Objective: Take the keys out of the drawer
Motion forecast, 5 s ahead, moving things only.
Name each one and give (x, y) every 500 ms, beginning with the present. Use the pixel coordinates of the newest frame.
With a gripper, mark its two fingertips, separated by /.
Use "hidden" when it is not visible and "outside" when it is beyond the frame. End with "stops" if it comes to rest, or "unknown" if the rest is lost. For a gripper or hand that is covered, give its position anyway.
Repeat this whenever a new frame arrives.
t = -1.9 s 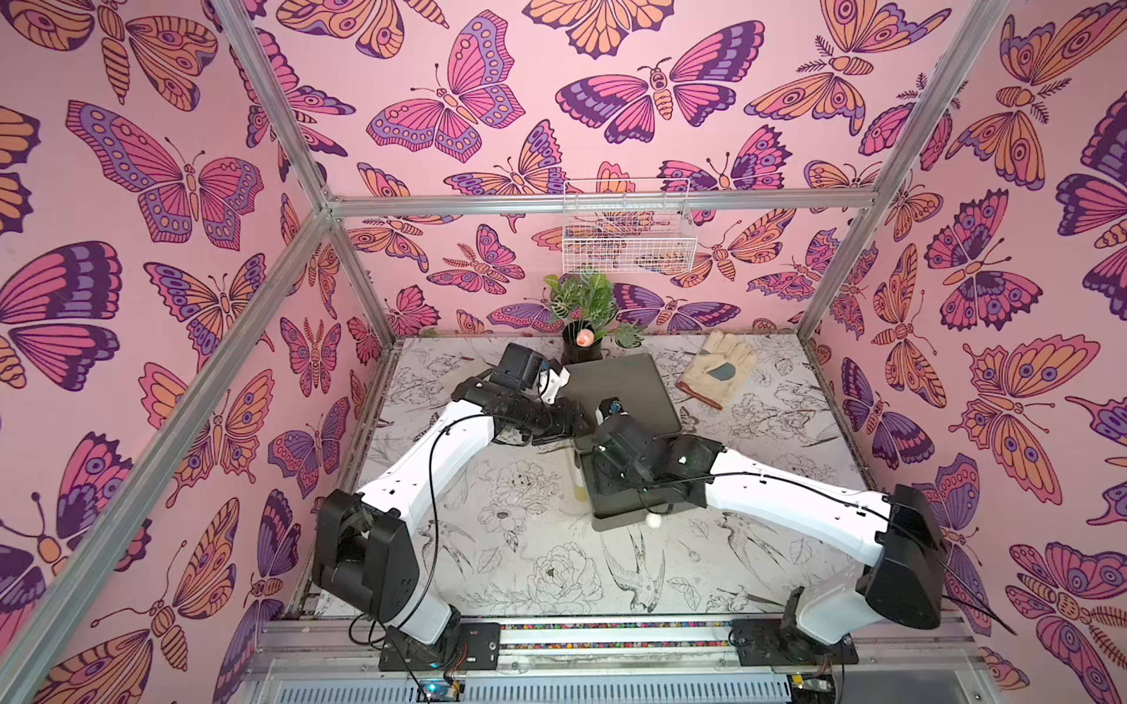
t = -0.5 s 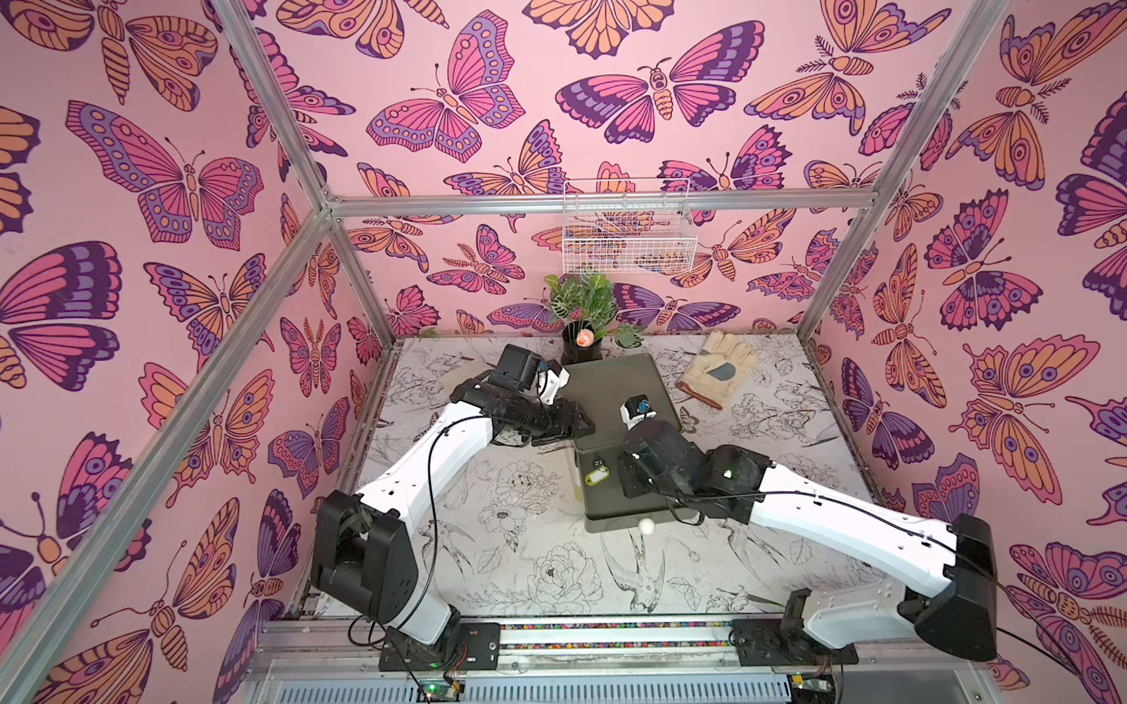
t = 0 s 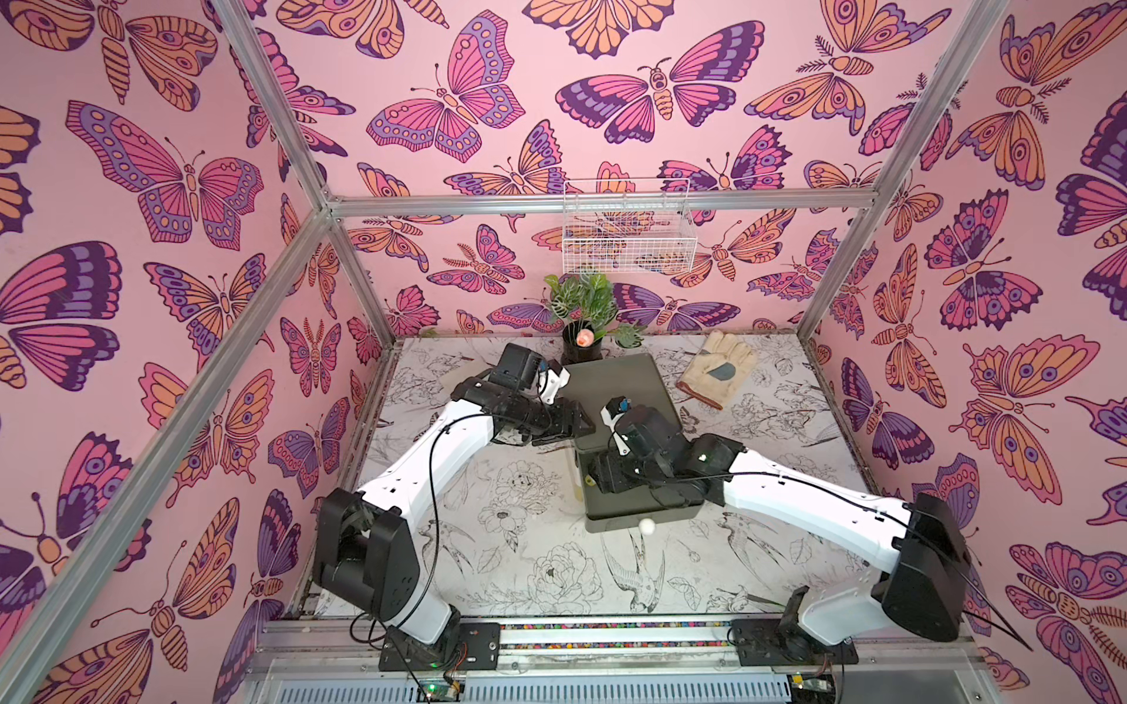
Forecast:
key with yellow tag: (593, 477) (593, 478) (593, 478) (593, 479) (592, 481) (597, 480) (625, 468) (653, 456) (678, 462) (700, 496) (722, 530)
right gripper: (597, 484)/(590, 468) (604, 487)/(597, 471) (611, 490)/(604, 473) (614, 492)/(607, 475) (605, 486)/(599, 474) (602, 480)/(597, 471) (629, 469)/(626, 461) (656, 459)/(654, 450) (681, 464)/(679, 456) (702, 493)/(700, 486) (724, 523)/(720, 516)

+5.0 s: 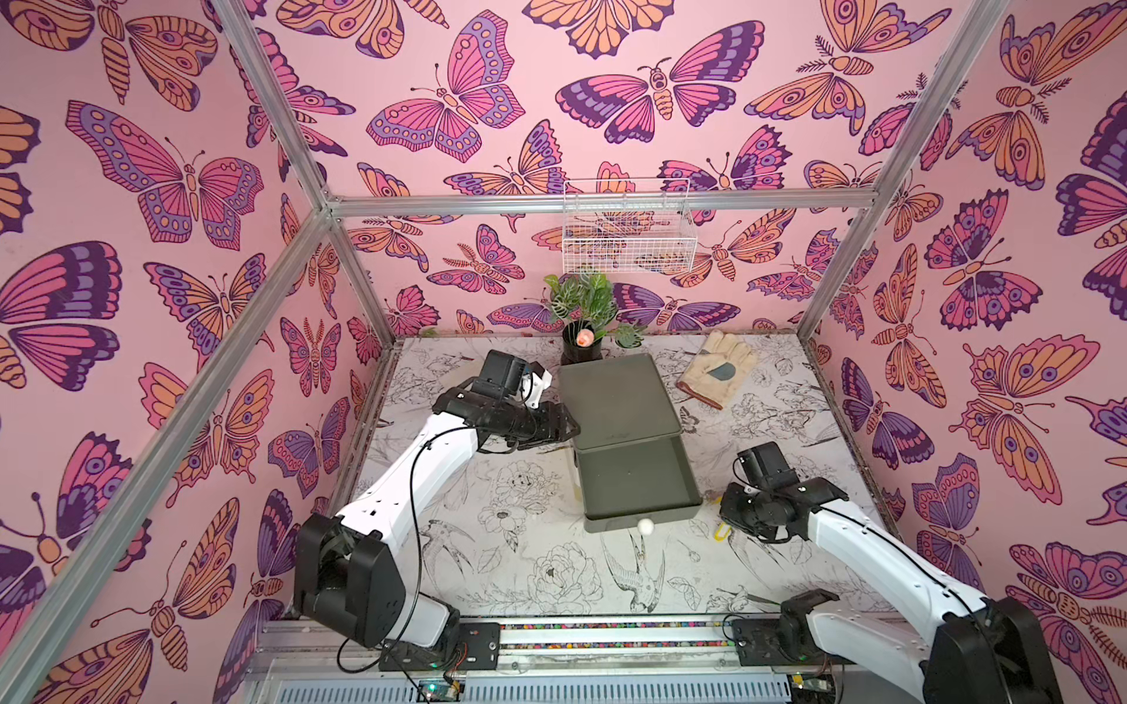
grey drawer with white knob: (636, 484) (636, 484) (636, 483) (634, 472) (625, 435) (620, 422) stops
right gripper: (724, 523)/(720, 516) (715, 536)/(713, 528) (701, 542)/(700, 534) (668, 514)/(666, 506) (647, 477)/(645, 468) (638, 460)/(636, 452) (631, 489)/(629, 475) (621, 486)/(617, 470) stops

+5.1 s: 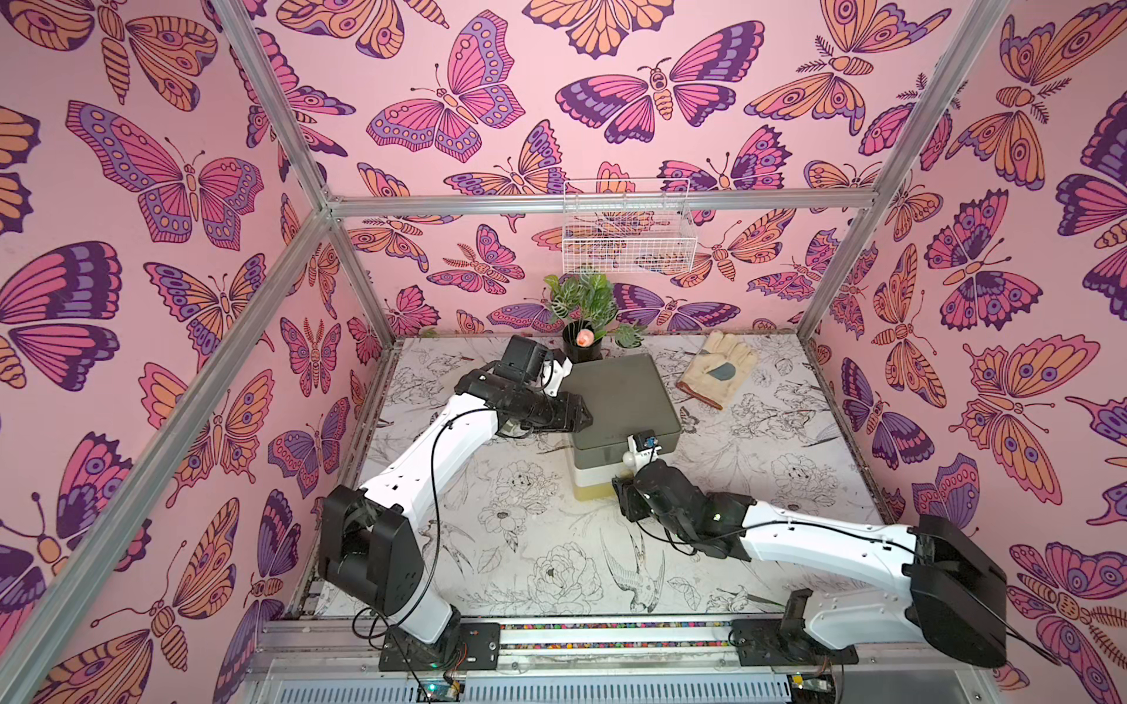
white drawer with yellow knob: (618, 440) (618, 440) (618, 440) (621, 448) (625, 460) (630, 473) (632, 484) (635, 494) stops
right gripper: (618, 486)/(613, 477) (618, 491)/(629, 484) (613, 486)/(625, 479) (618, 492)/(629, 487) (628, 505)/(638, 500) (637, 518)/(647, 513) (641, 531)/(653, 526) (644, 541)/(657, 536) (643, 546)/(659, 541) (641, 547)/(660, 543) (659, 532)/(666, 520)

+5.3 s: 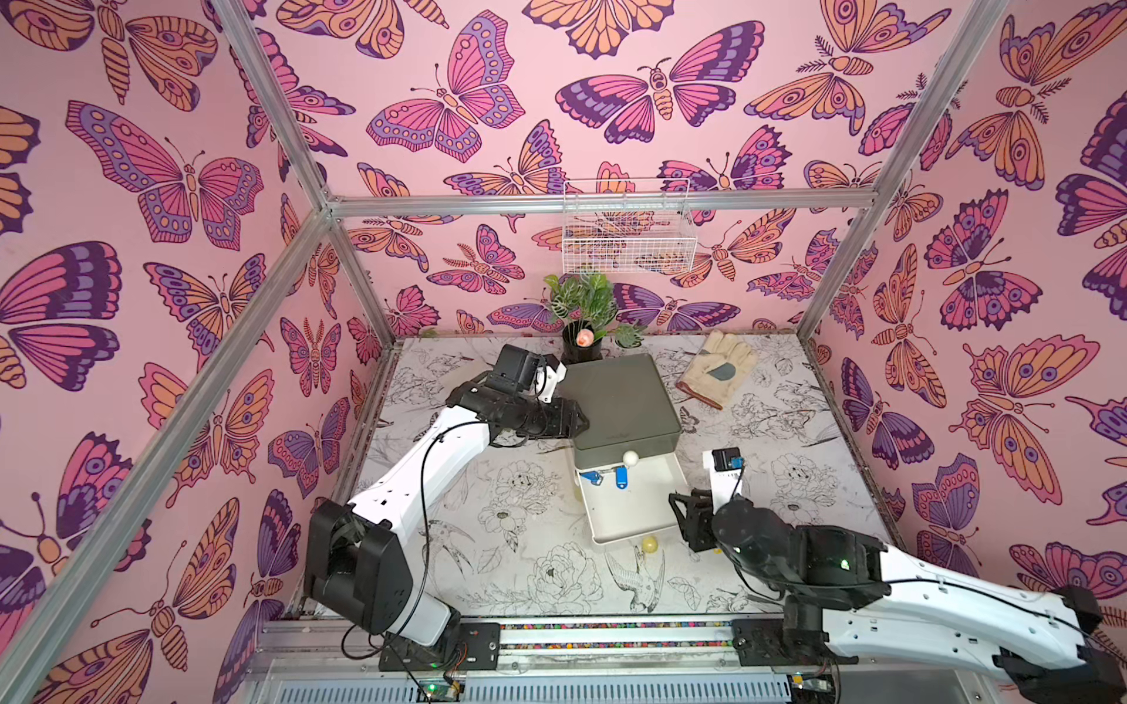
right gripper: (678, 517)/(671, 496) (638, 510)/(632, 493) (612, 499)/(606, 485) (620, 491)/(614, 478) (625, 501)/(620, 489) (630, 520)/(623, 506) (631, 535)/(626, 524) (634, 542)/(628, 532) (631, 542)/(626, 532) (626, 535)/(620, 523) (620, 499)/(615, 488)

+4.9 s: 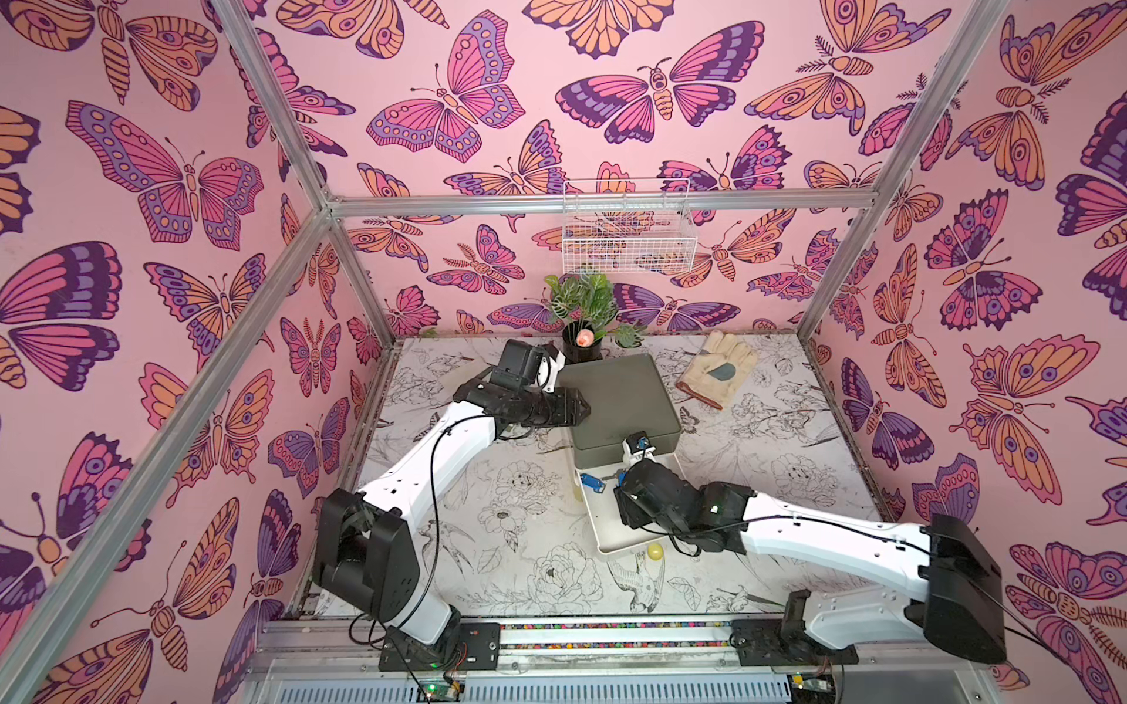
grey drawer with white knob: (620, 421) (620, 421) (620, 421) (618, 417) (615, 413) (613, 408) (611, 408) (612, 405) (609, 399) stops
white drawer with yellow knob: (637, 505) (637, 505) (637, 505) (636, 501) (635, 495) (634, 489) (632, 489) (634, 486) (627, 480) stops
small grey-topped drawer cabinet: (618, 428) (618, 428) (618, 428) (616, 424) (614, 420) (611, 415) (609, 415) (611, 412) stops
left gripper: (588, 415)/(588, 405) (589, 417)/(588, 406) (590, 419)/(588, 408) (589, 420)/(588, 409) (589, 421)/(587, 411) (588, 422)/(586, 412) (574, 438)/(572, 426) (565, 449)/(565, 436) (565, 452)/(563, 440) (568, 448)/(566, 436) (576, 434)/(574, 423)

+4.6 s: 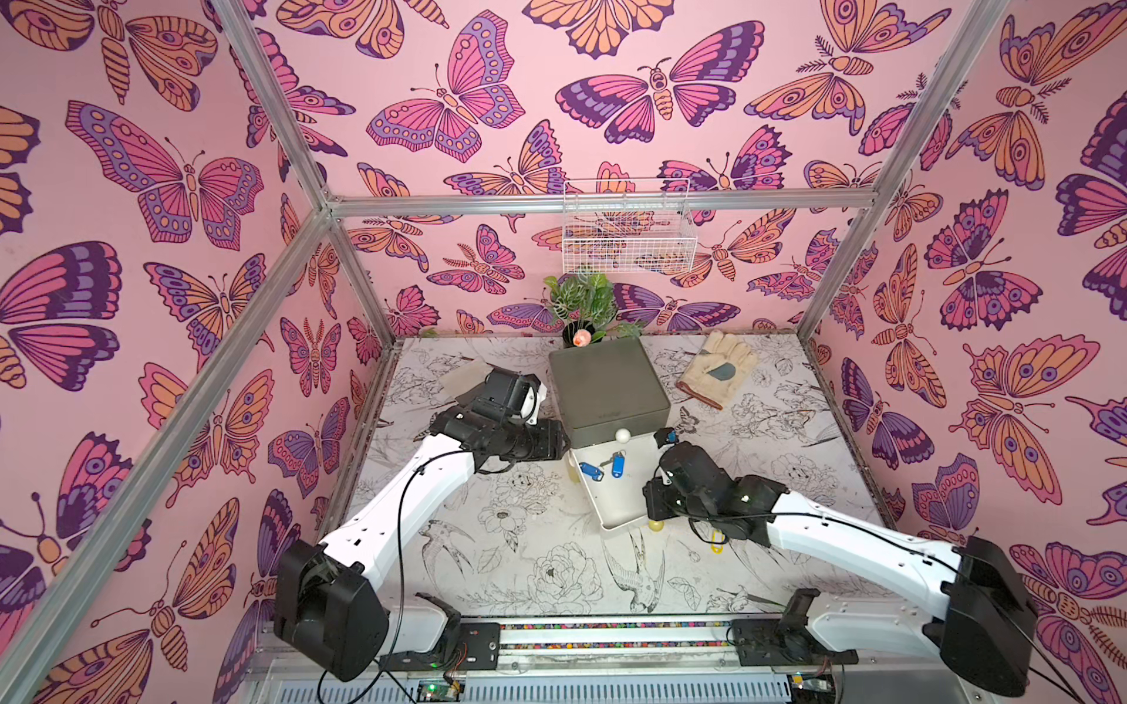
key with blue tag: (593, 470) (588, 468) (588, 468) (588, 468) (588, 468) (587, 468) (582, 466) (577, 464) (574, 461) stops
right gripper: (650, 500)/(645, 488) (618, 484)/(611, 473) (604, 484)/(597, 472) (600, 479)/(595, 468) (609, 478)/(604, 467) (627, 477)/(621, 465) (609, 478)/(603, 466) (590, 478)/(585, 467) (582, 478)/(576, 468) (587, 477)/(581, 466) (593, 476)/(586, 465)

